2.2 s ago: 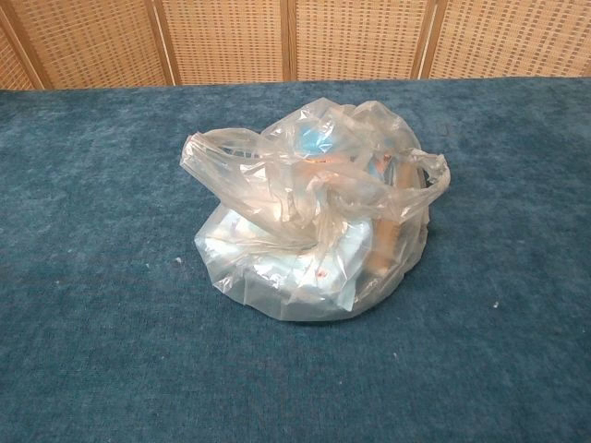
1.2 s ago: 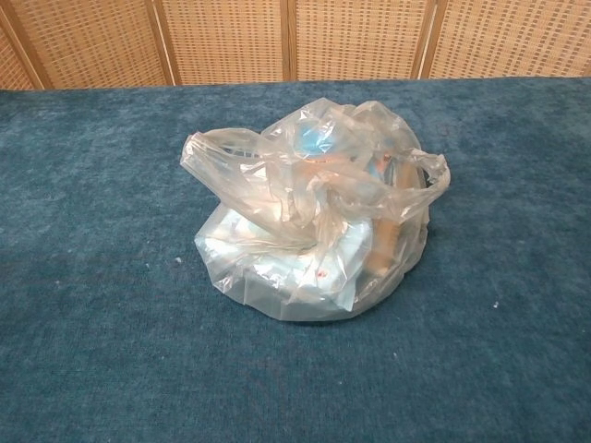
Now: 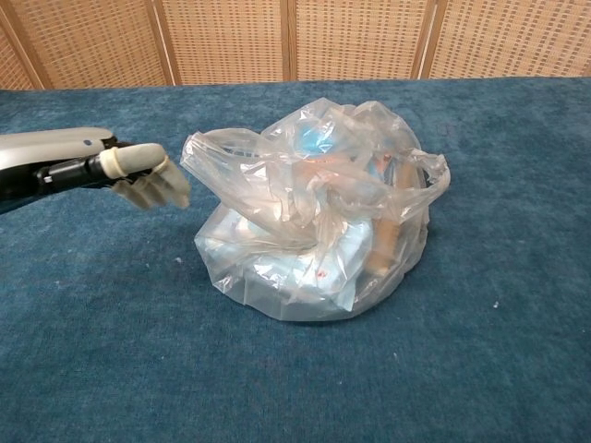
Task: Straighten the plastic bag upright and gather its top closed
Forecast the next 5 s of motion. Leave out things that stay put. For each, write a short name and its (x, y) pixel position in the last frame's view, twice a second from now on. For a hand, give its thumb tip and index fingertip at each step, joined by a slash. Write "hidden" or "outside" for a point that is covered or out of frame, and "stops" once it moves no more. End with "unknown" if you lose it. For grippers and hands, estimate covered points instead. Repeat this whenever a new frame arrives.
translucent plastic bag with groceries: (316, 214) (316, 213) (317, 206) (318, 201) (317, 206) (318, 204) (322, 196) (326, 190) (321, 183) (315, 172) (314, 146)
left robot hand: (162, 153)/(187, 189) (206, 120)/(236, 166) (242, 51)/(290, 120) (235, 5)/(307, 96) (200, 10)/(281, 106) (244, 3)/(308, 83) (304, 0)/(364, 39) (332, 0)/(397, 12) (315, 0)/(389, 5) (281, 0)/(366, 0) (222, 0)/(314, 0)

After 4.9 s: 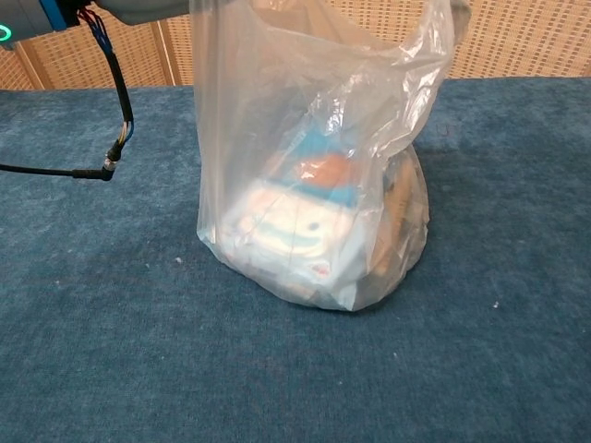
translucent plastic bag with groceries: (313, 150) (319, 131) (295, 151) (284, 157) (282, 157) (284, 158) (284, 158) (291, 159) (296, 164) stops
right robot hand: outside outside outside outside outside (549, 30)/(580, 0) (486, 37)/(524, 0) (441, 23)/(478, 0) (413, 12)/(448, 0) (419, 4)/(450, 0) (434, 10)/(465, 0)

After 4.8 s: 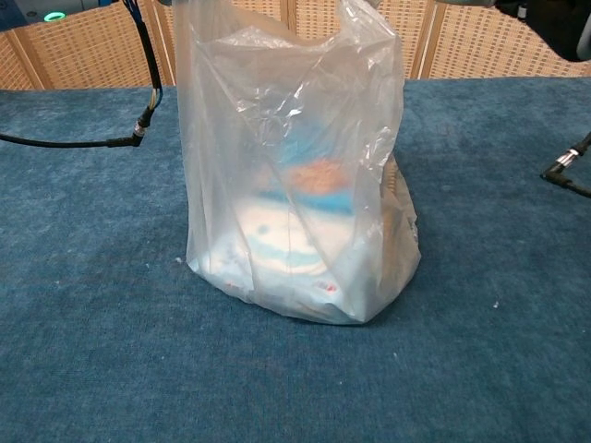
translucent plastic bag with groceries: (295, 166) (302, 162) (305, 165) (306, 167) (310, 163) (311, 159) (319, 153) (327, 149) (331, 143) (333, 144) (337, 147)
right robot hand: (432, 0)/(462, 0) (436, 25)/(471, 0) (395, 0)/(425, 0) (381, 7)/(409, 0) (382, 33)/(402, 0) outside outside outside outside outside outside

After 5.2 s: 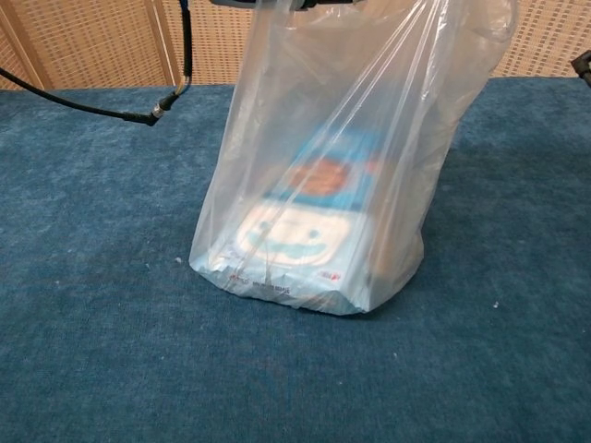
translucent plastic bag with groceries: (338, 149) (341, 155) (343, 160) (346, 164) (341, 162) (332, 159) (326, 160) (321, 159) (318, 154) (316, 155) (312, 153)
left robot hand: (346, 0)/(420, 0) (374, 0)/(448, 0) (405, 0)/(479, 0) (422, 0)/(497, 0) (407, 0)/(483, 0) (392, 0)/(466, 0) outside outside outside outside outside

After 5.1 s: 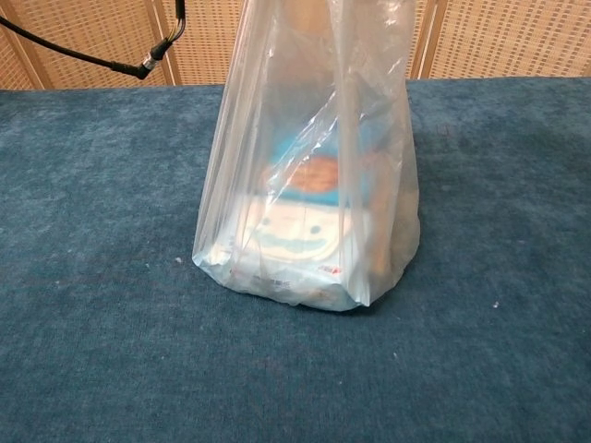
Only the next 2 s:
translucent plastic bag with groceries: (311, 152) (323, 120) (331, 85) (335, 61) (344, 54)

